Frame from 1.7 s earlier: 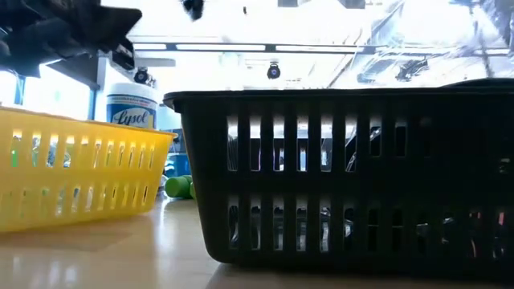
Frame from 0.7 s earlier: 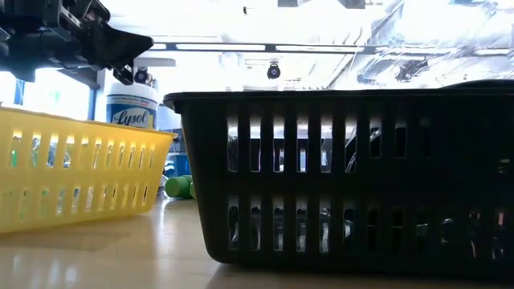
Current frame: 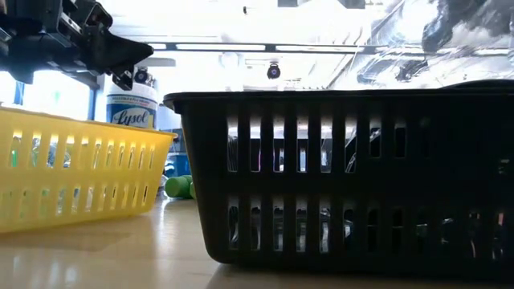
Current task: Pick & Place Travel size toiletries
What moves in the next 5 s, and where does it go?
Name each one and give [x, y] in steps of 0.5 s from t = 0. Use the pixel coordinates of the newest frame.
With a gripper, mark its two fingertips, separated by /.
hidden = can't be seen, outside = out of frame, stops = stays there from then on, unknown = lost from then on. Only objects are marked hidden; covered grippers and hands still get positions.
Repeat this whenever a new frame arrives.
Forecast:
robot's left gripper: [154, 50]/[154, 50] [158, 63]/[158, 63] [159, 64]/[159, 64] [159, 67]/[159, 67] [159, 85]/[159, 85] [157, 96]/[157, 96] [158, 98]/[158, 98] [199, 62]/[199, 62] [290, 103]/[291, 102] [314, 152]/[309, 156] [325, 158]/[318, 160]
robot's right gripper: outside [413, 13]/[413, 13] [415, 21]/[415, 22] outside outside [416, 6]/[416, 6] [416, 7]/[416, 7] [416, 7]/[416, 7] [416, 9]/[416, 9] [421, 6]/[421, 6] outside

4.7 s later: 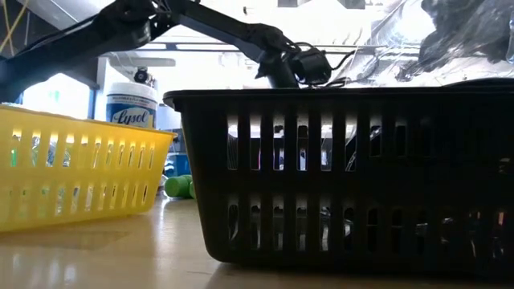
toothbrush in clear wrapper: hidden hidden hidden hidden hidden hidden hidden hidden hidden [115, 7] [118, 26]
robot's left gripper: [319, 159]/[313, 163] [328, 162]/[320, 164] [327, 174]/[318, 178] [329, 187]/[322, 189] [315, 192]/[313, 192] [311, 168]/[311, 168] [298, 61]/[298, 61] outside outside outside [146, 5]/[146, 5]
robot's right gripper: [426, 1]/[426, 1] outside outside outside outside stops

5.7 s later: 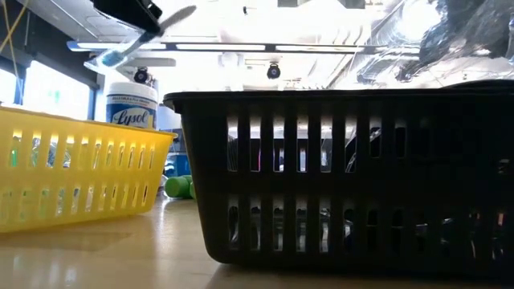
toothbrush in clear wrapper: [141, 39] [108, 39] [71, 45] [40, 95] [36, 151] [34, 170] [32, 185] stops
robot's left gripper: [162, 33]/[161, 32] [135, 40]/[133, 40] [82, 54]/[79, 53] [39, 103]/[36, 102] [23, 128]/[12, 125] [37, 113]/outside outside outside [143, 35]/[143, 35] [139, 58]/[139, 58] [141, 79]/[141, 79]
robot's right gripper: outside outside outside outside outside outside outside [429, 3]/[429, 3] [429, 3]/[429, 3] [411, 24]/[411, 24] [404, 21]/[404, 21]

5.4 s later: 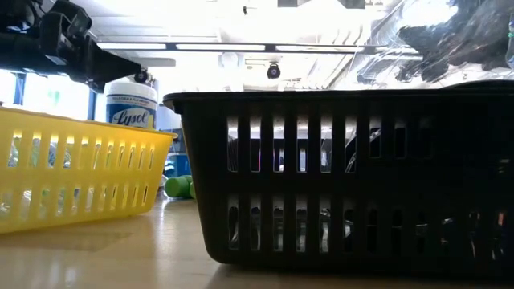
robot's left gripper: [142, 69]/[142, 69] [142, 70]/[142, 70] [142, 69]/[142, 69] [140, 83]/[140, 83] stops
robot's right gripper: [401, 31]/[401, 31] [373, 60]/[373, 60] [278, 52]/[279, 55] [175, 100]/[184, 116] [147, 164]/[162, 175] [145, 161]/[162, 171] [159, 157]/[175, 163] [157, 174]/[174, 181] [155, 179]/[170, 184] [161, 178]/[162, 178] [172, 112]/[172, 112]

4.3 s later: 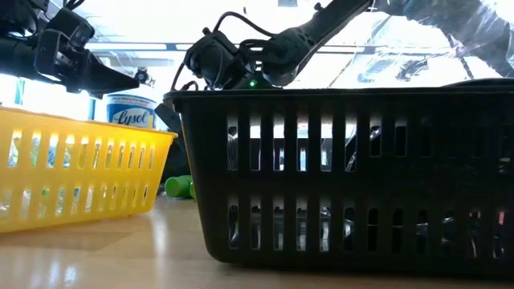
robot's left gripper: [140, 84]/[140, 84] [140, 84]/[140, 84] [139, 85]/[139, 85] [139, 85]/[139, 85] [141, 79]/[141, 79] [141, 77]/[141, 77] stops
robot's right gripper: [158, 177]/[163, 179] [161, 145]/[162, 145] [203, 49]/[203, 49] outside outside [388, 1]/[388, 1] [389, 2]/[389, 2] outside [373, 26]/[373, 27] [383, 58]/[383, 59] [380, 119]/[380, 119]

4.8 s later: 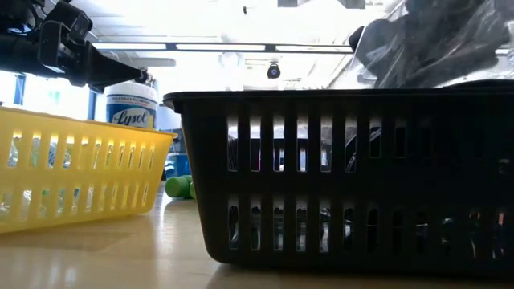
black plastic basket: [349, 177] [349, 177] [349, 177] [349, 177] [349, 177] [349, 177] [356, 177] [367, 177] stops
clear plastic bag with cables: [422, 108] [422, 109] [422, 110] [422, 111] [422, 111] [422, 111] [428, 112] [435, 114] [428, 113] [422, 113] [418, 115]
robot's right gripper: [380, 102]/[379, 103] [387, 108]/[383, 108] [379, 90]/[350, 89] [360, 53]/[339, 63] [424, 79]/[403, 103] [443, 115]/[420, 139] [420, 127]/[411, 134] [391, 124]/[391, 125] [379, 82]/[379, 82] [400, 89]/[400, 89] [464, 87]/[455, 88]

